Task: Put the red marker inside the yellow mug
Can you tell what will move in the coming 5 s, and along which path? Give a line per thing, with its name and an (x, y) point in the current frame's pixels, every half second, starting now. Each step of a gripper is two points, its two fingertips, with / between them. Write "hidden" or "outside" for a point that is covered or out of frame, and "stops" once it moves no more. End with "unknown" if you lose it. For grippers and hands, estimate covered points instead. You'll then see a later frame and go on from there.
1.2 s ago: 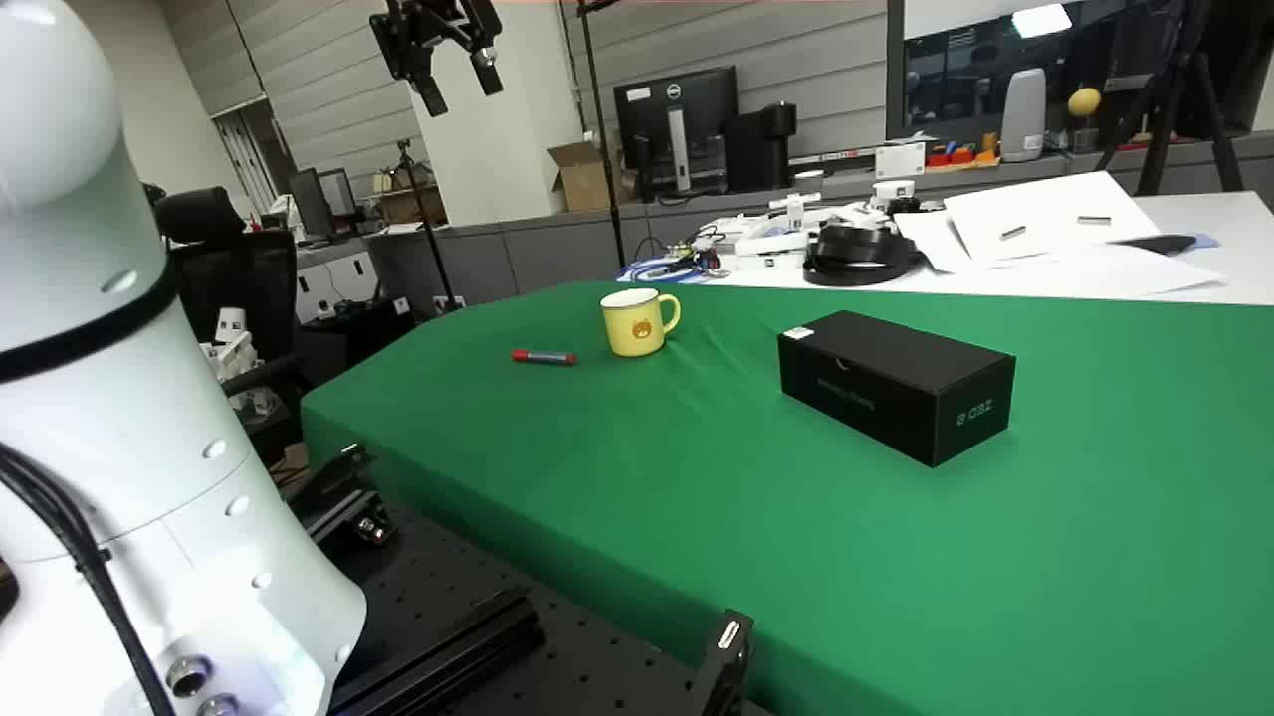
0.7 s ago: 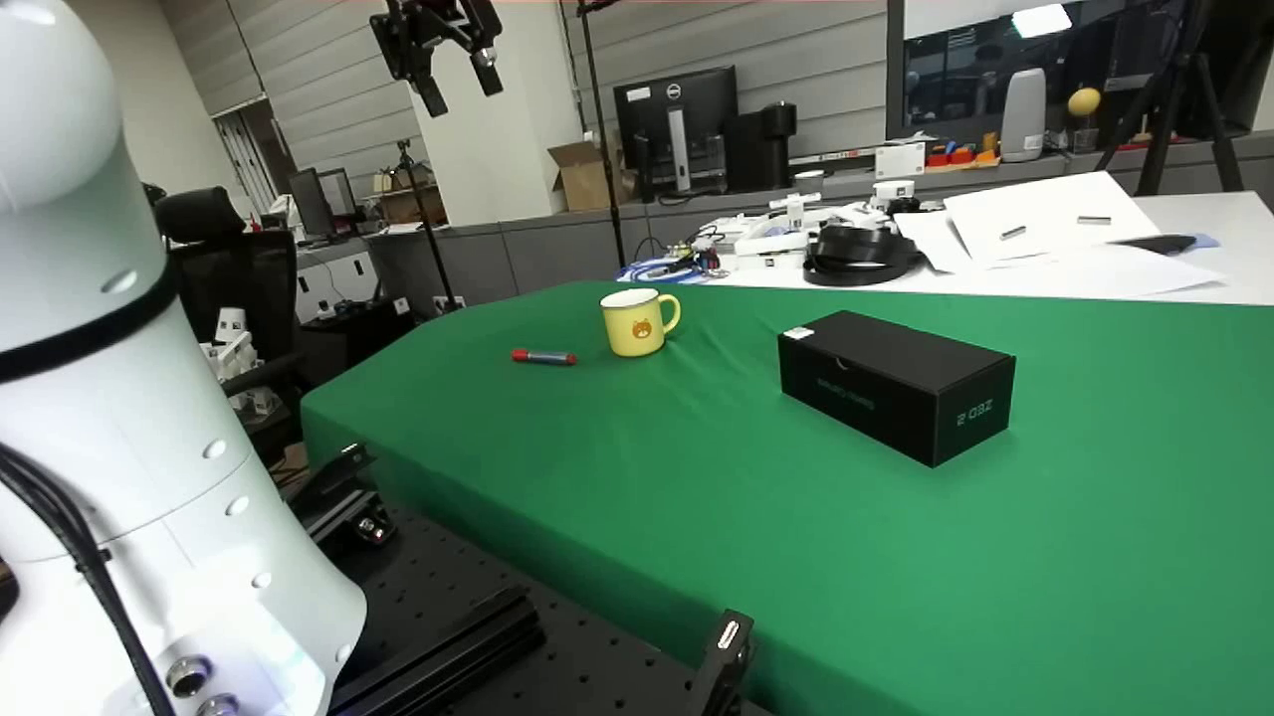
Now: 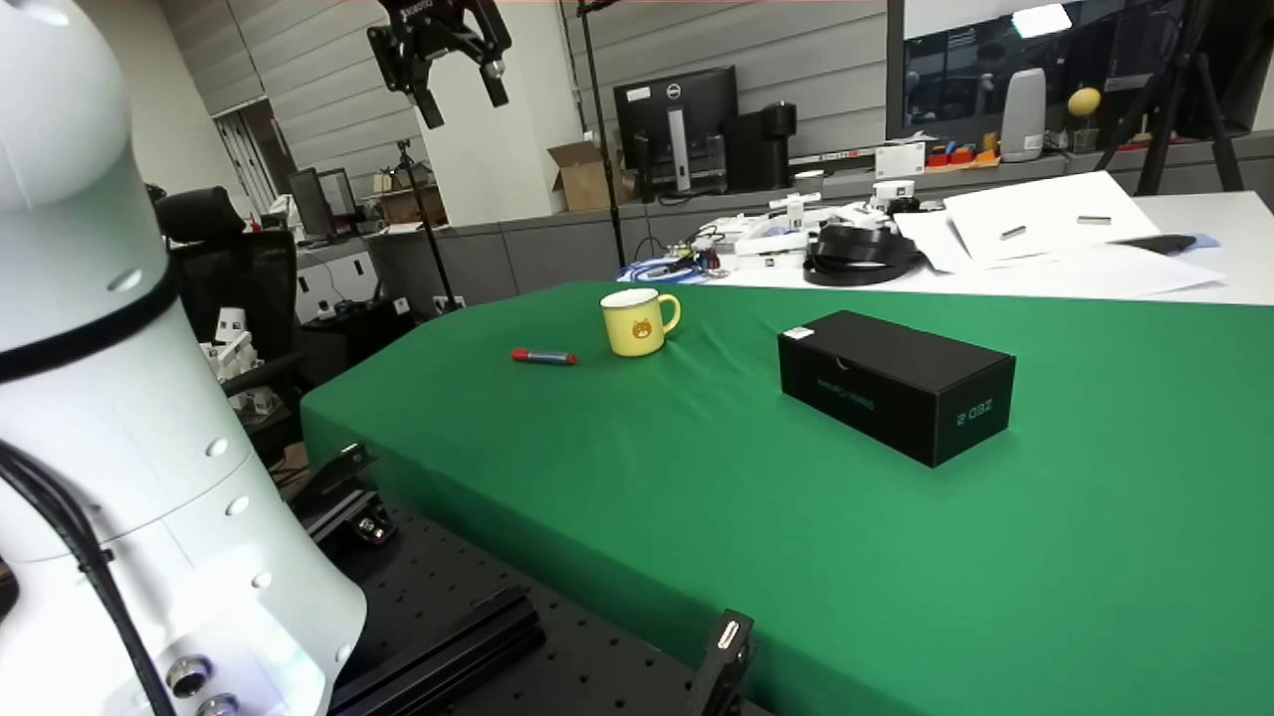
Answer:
gripper: (500, 104)/(440, 124) (527, 168)/(459, 185) (533, 224)/(472, 241) (533, 232)/(474, 249) (533, 234)/(476, 251) (553, 249)/(511, 272) (566, 287)/(527, 310) (565, 315)/(528, 336) (565, 327)/(529, 348) (566, 340)/(530, 360) (562, 359)/(537, 373)

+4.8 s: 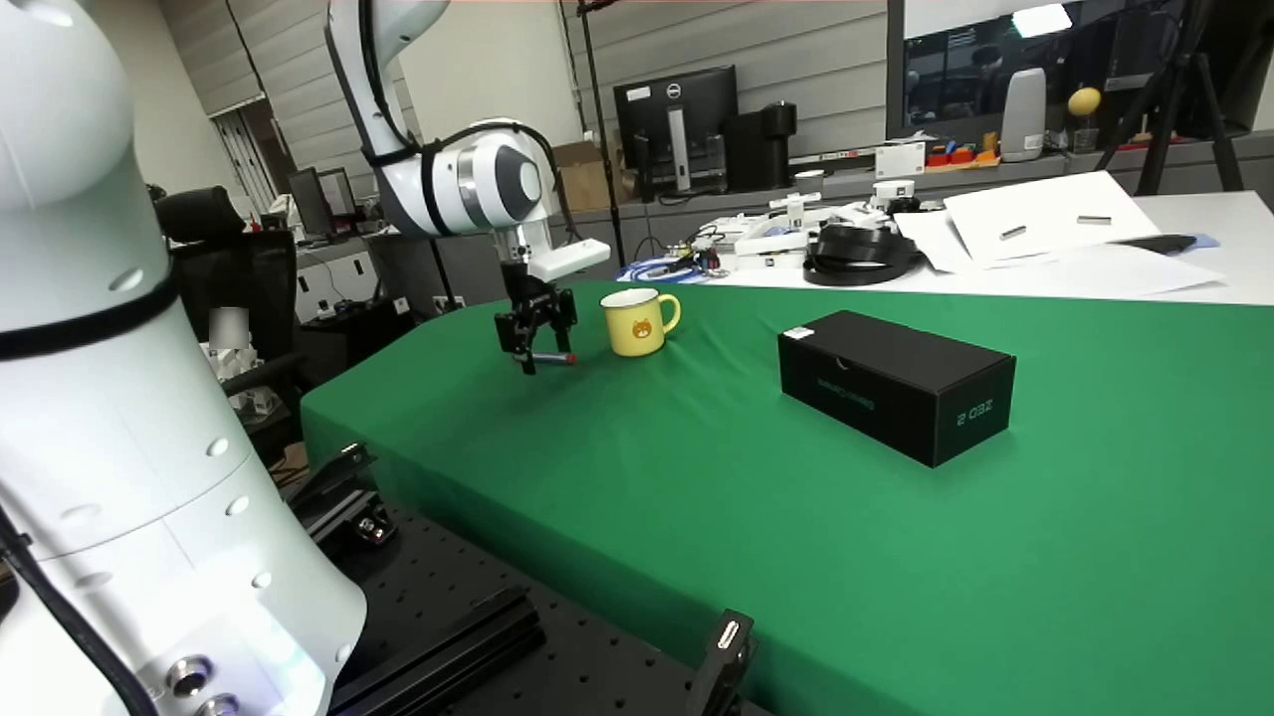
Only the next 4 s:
red marker: (543, 358) (541, 358) (546, 352) (564, 326) (587, 282) (613, 259) (626, 263) (634, 282) (639, 296)
gripper: (565, 353)/(532, 371) (559, 360)/(546, 368) (561, 357)/(553, 362) (579, 322)/(572, 327) (602, 272)/(598, 277) (623, 245)/(619, 250) (646, 234)/(642, 239) (657, 254)/(653, 260) (655, 278)/(648, 286)

